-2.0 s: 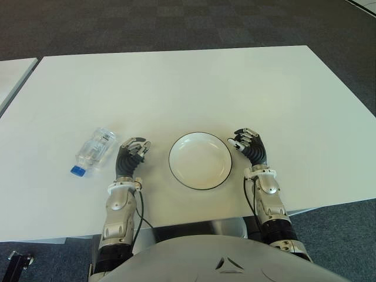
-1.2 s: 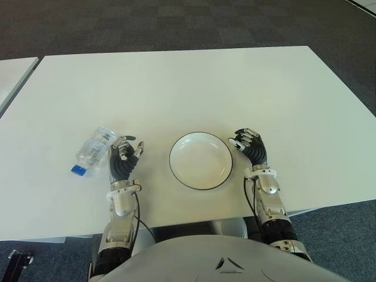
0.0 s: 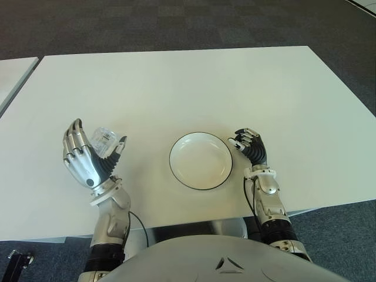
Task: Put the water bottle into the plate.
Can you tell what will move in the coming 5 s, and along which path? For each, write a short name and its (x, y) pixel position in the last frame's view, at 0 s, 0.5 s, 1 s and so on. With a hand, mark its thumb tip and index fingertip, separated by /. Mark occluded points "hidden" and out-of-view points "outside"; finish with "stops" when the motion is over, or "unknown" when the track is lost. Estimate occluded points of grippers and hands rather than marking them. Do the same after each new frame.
clear water bottle with blue cap: (95, 151) (95, 151) (95, 151) (94, 150) (96, 143) (99, 138) (101, 133) (103, 129) stops
left robot hand: (125, 137)/(79, 120) (113, 137)/(71, 128) (112, 136)/(72, 129) (114, 138)/(80, 131) (117, 135)/(87, 124) (120, 133)/(92, 119) (122, 132)/(97, 113) (123, 130)/(101, 110) (122, 130)/(101, 113) stops

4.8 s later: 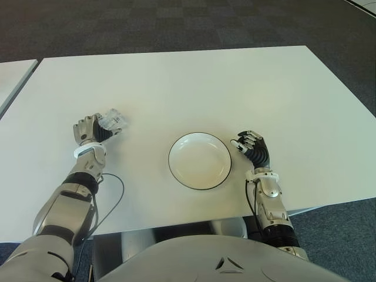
clear water bottle with blue cap: (103, 128) (102, 128) (106, 128) (114, 127) (126, 113) (153, 112) (176, 119) (191, 128) (202, 149) (205, 154) (205, 153)
left robot hand: (121, 130)/(100, 115) (121, 129)/(100, 115) (124, 130)/(104, 117) (135, 129)/(115, 113) (147, 120)/(129, 98) (172, 125)/(159, 97) (192, 133)/(184, 105) (203, 145)/(201, 116) (209, 165)/(213, 138) (211, 171)/(217, 144) (210, 168)/(216, 143)

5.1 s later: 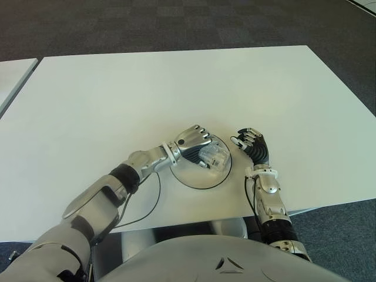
left robot hand: (209, 167)/(216, 143) (209, 170)/(220, 141) (209, 172)/(223, 140) (209, 173)/(222, 140) (210, 173)/(222, 139) (211, 169)/(222, 132) (212, 166)/(221, 127) (211, 162)/(217, 120) (199, 145)/(194, 106) (171, 128)/(160, 97) (147, 123)/(134, 104)

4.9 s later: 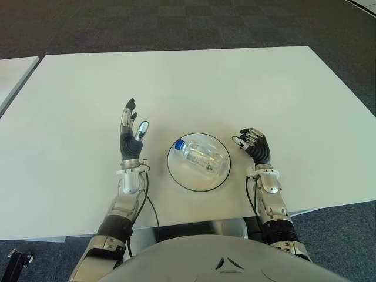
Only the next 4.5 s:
left robot hand: (147, 122)/(133, 102) (147, 128)/(137, 113) (147, 134)/(140, 124) (147, 139)/(143, 134) (147, 139)/(143, 134) stops

